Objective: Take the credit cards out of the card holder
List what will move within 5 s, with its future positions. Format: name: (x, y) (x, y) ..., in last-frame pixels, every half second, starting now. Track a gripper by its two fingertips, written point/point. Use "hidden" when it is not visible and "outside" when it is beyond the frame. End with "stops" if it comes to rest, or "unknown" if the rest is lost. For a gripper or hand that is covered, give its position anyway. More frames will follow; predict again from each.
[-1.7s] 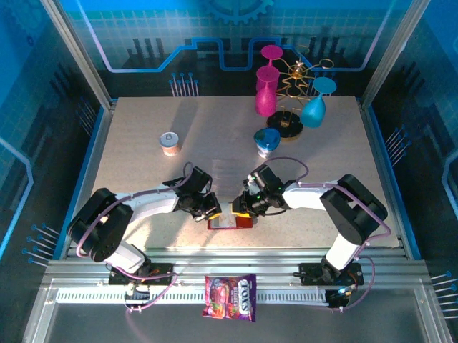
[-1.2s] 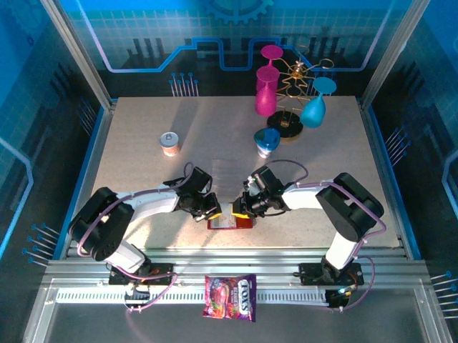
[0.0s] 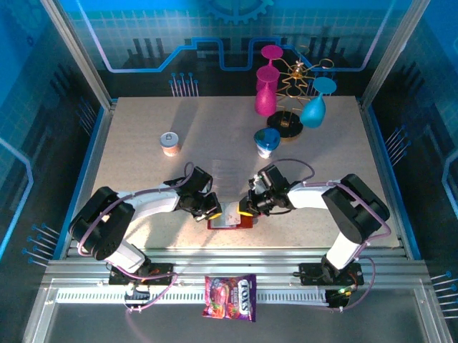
pale pink credit card: (233, 214) (235, 214) (238, 214) (238, 214) (238, 214) (239, 210) (240, 204) (233, 189) (225, 183) (224, 179) (230, 182)
robot's left gripper: (218, 215)/(220, 214) (218, 215)/(220, 214) (218, 214)/(221, 212) (217, 210)/(221, 208) (217, 209)/(221, 207) (216, 209)/(220, 206) (203, 200)/(207, 196) (195, 204)/(200, 200) (193, 203)/(198, 199) stops
robot's right gripper: (239, 211)/(240, 212) (245, 211)/(246, 212) (243, 211)/(245, 212) (242, 211)/(244, 212) (242, 212)/(244, 213) (242, 212)/(243, 212) (244, 203)/(245, 203) (237, 188)/(238, 188) (228, 181)/(228, 180) (226, 177)/(226, 177) (232, 180)/(232, 180)

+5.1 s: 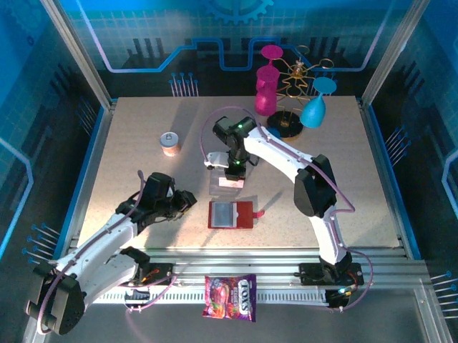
robot's left gripper: (191, 206)/(195, 201) (191, 206)/(195, 202) (190, 206)/(194, 201) (189, 205)/(194, 201) (189, 205)/(193, 201) (189, 206)/(193, 201) (189, 206)/(193, 201) (189, 206)/(193, 201) (191, 208)/(196, 203) (200, 210)/(204, 206) (208, 212)/(210, 210)
robot's right gripper: (232, 180)/(232, 179) (225, 173)/(225, 172) (225, 181)/(225, 181) (225, 185)/(225, 184) (226, 184)/(227, 181) (225, 178)/(225, 175) (226, 179)/(226, 178) (226, 180)/(226, 177) (228, 175)/(229, 172) (235, 188)/(237, 186) (232, 200)/(234, 200)

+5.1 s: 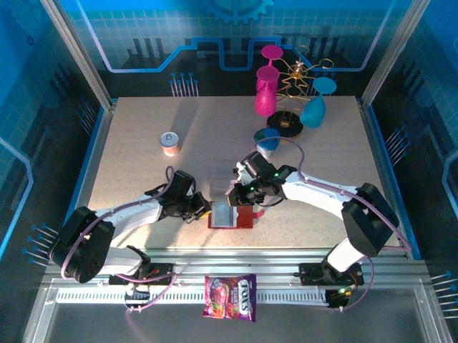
robot's left gripper: (209, 212)/(210, 211) (209, 214)/(210, 214) (209, 214)/(210, 214) (209, 215)/(210, 214) (208, 214)/(209, 213) (211, 212)/(217, 208) (215, 214)/(221, 209) (218, 214)/(223, 210) (220, 213)/(225, 209) (226, 206)/(232, 201) (237, 211)/(245, 205)
robot's right gripper: (230, 203)/(232, 203) (224, 208)/(227, 208) (222, 216)/(226, 217) (222, 217)/(229, 218) (224, 217)/(231, 218) (225, 217)/(231, 219) (226, 216)/(231, 219) (226, 216)/(231, 218) (227, 214)/(232, 217) (237, 204)/(243, 207) (251, 202)/(257, 204)

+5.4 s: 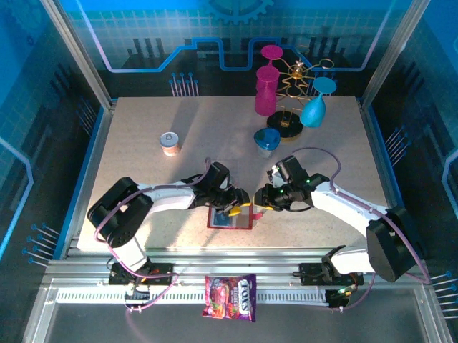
robot's left gripper: (241, 210)/(249, 204) (241, 211)/(249, 204) (229, 205)/(237, 199) (219, 207)/(224, 203) (219, 209)/(221, 207) (217, 213)/(220, 211) stops
robot's right gripper: (255, 203)/(262, 205) (255, 203)/(261, 206) (244, 206)/(251, 207) (232, 207)/(238, 209) (227, 209)/(232, 211) (225, 211)/(229, 212) (225, 212)/(230, 214) (225, 212)/(230, 214) (227, 214)/(232, 215) stops

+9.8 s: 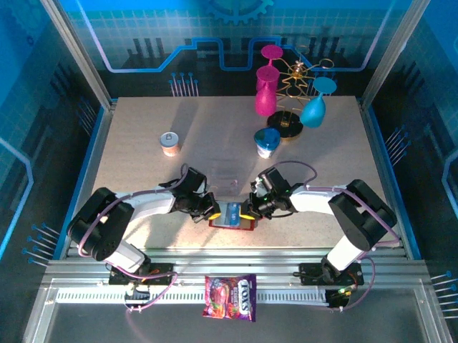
robot's left gripper: (219, 215)/(219, 214) (219, 215)/(219, 214) (219, 215)/(219, 214) (219, 215)/(219, 214) (235, 211)/(235, 211) (233, 219)/(234, 219) (232, 220)/(232, 220) (232, 220)/(232, 220) (232, 220)/(232, 220) (231, 216)/(232, 216) (218, 204)/(218, 204)
robot's right gripper: (240, 214)/(242, 215) (247, 214)/(248, 215) (246, 214)/(249, 215) (245, 214)/(249, 216) (247, 214)/(251, 216) (247, 212)/(251, 214) (247, 212)/(251, 214) (245, 214)/(249, 216) (243, 214)/(246, 215) (241, 213)/(241, 214) (246, 212)/(246, 212)

